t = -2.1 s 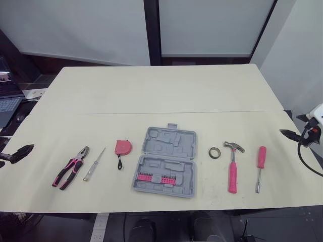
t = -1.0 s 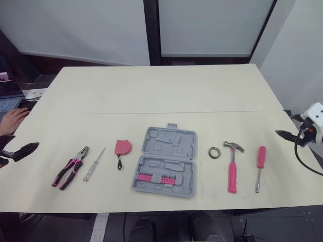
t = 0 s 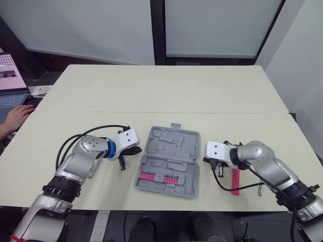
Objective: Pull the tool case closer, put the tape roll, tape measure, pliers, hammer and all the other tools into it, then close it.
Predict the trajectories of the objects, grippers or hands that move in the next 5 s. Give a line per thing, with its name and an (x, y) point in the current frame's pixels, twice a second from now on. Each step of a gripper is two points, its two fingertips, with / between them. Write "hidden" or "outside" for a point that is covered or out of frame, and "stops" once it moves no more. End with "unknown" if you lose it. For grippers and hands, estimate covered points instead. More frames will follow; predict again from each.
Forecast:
grey tool case: (170, 161) (171, 161) (171, 169) (171, 181) (170, 186) stops
left gripper: (140, 148)/(142, 150) (148, 151)/(150, 153) (147, 161)/(149, 162) (145, 173)/(146, 174) (144, 178)/(146, 179) (144, 179)/(145, 181) (122, 163)/(126, 169) (85, 138)/(95, 151) (17, 144)/(38, 150) (86, 117)/(99, 135) (176, 129)/(179, 160)
right gripper: (204, 158)/(203, 160) (198, 159)/(196, 161) (198, 164)/(197, 165) (199, 174)/(197, 176) (198, 180)/(197, 181) (199, 181)/(197, 183) (214, 162)/(212, 167) (238, 132)/(235, 142) (306, 131)/(291, 143) (257, 125)/(249, 144) (225, 145)/(221, 162)

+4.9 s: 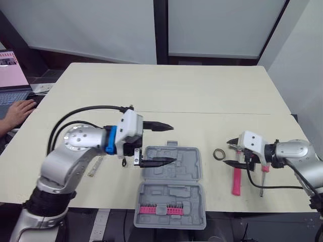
dark tape roll: (218, 154) (220, 154) (213, 152) (207, 149) (175, 150) (156, 153) (152, 154) stops
left gripper: (174, 129)/(177, 159) (183, 133)/(185, 162) (174, 134)/(179, 162) (165, 135)/(172, 161) (136, 142)/(147, 164) (120, 146)/(132, 167) (117, 149)/(128, 169) stops
right gripper: (226, 143)/(223, 161) (220, 155)/(217, 164) (212, 152)/(210, 158) (204, 150)/(202, 153) (172, 152)/(171, 154) (154, 154)/(152, 156) (149, 155)/(148, 158) (149, 156)/(147, 161) (146, 149)/(145, 158) (148, 152)/(146, 161) (150, 149)/(148, 158)

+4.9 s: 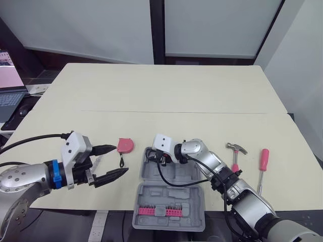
left gripper: (117, 147)/(129, 168) (115, 147)/(126, 167) (112, 146)/(124, 166) (65, 137)/(81, 151) (16, 145)/(37, 153) (35, 148)/(55, 157) (65, 151)/(87, 157) (95, 154)/(118, 156) (117, 155)/(134, 155) (121, 155)/(128, 155) (123, 163)/(125, 162)
right gripper: (150, 150)/(147, 159) (150, 145)/(149, 154) (150, 140)/(150, 150) (209, 124)/(204, 139) (275, 124)/(263, 138) (256, 121)/(246, 136) (229, 119)/(222, 138) (202, 118)/(197, 140) (185, 117)/(183, 140) (185, 118)/(182, 142) (183, 124)/(182, 149)

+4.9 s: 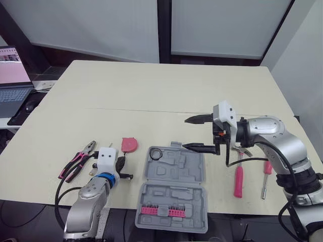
pink tape measure: (129, 145) (126, 160) (126, 162) (126, 163) (126, 163) (126, 165) (124, 169) (122, 174) (122, 176) stops
left gripper: (122, 157)/(125, 156) (124, 186)/(127, 187) (117, 180)/(128, 184) (114, 176)/(133, 179) (119, 173)/(136, 174) (121, 175)/(129, 175) (116, 180)/(125, 181) (110, 185)/(121, 187) (110, 183)/(120, 189) (114, 177)/(120, 188) (118, 170)/(121, 187)
right gripper: (184, 122)/(182, 146) (180, 133)/(182, 160) (179, 135)/(181, 163) (180, 134)/(182, 161) (182, 131)/(184, 157) (182, 131)/(184, 157) (181, 133)/(183, 160) (181, 135)/(183, 162) stops

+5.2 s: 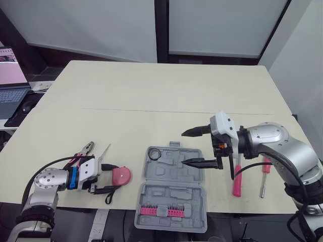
pink tape measure: (121, 176) (140, 153) (171, 142) (174, 144) (189, 150) (213, 159) (226, 180) (220, 184) (223, 185) stops
left gripper: (120, 168)/(121, 186) (137, 142)/(140, 163) (168, 131)/(172, 154) (171, 133)/(174, 155) (169, 138)/(173, 164) (165, 146)/(169, 178) (166, 157)/(169, 192) (165, 162)/(168, 197) (166, 160)/(169, 195) (169, 165)/(171, 202) (172, 170)/(173, 208)
right gripper: (181, 135)/(181, 162) (193, 138)/(191, 152) (182, 147)/(178, 151) (176, 146)/(172, 150) (187, 152)/(184, 155) (211, 160)/(208, 163) (224, 183)/(222, 184) (216, 187)/(213, 188) (227, 191)/(224, 193) (224, 182)/(223, 194) (222, 174)/(222, 196)

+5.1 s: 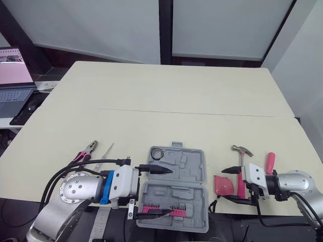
pink tape measure: (224, 186) (224, 186) (224, 186) (222, 184) (211, 175) (201, 165) (193, 161) stops
left gripper: (173, 172)/(174, 210) (173, 171)/(174, 209) (174, 169)/(175, 206) (174, 167)/(176, 204) (165, 160)/(169, 194) (156, 154)/(162, 184) (151, 151)/(159, 179) (152, 151)/(159, 179) (152, 150)/(159, 179) (152, 151)/(158, 181) (152, 153)/(158, 182)
right gripper: (221, 171)/(222, 196) (223, 174)/(223, 197) (222, 175)/(221, 197) (221, 175)/(219, 193) (210, 166)/(208, 184) (199, 157)/(197, 174) (192, 151)/(190, 169) (191, 150)/(190, 167) (189, 151)/(188, 164) (187, 155)/(185, 165) (188, 156)/(186, 165)

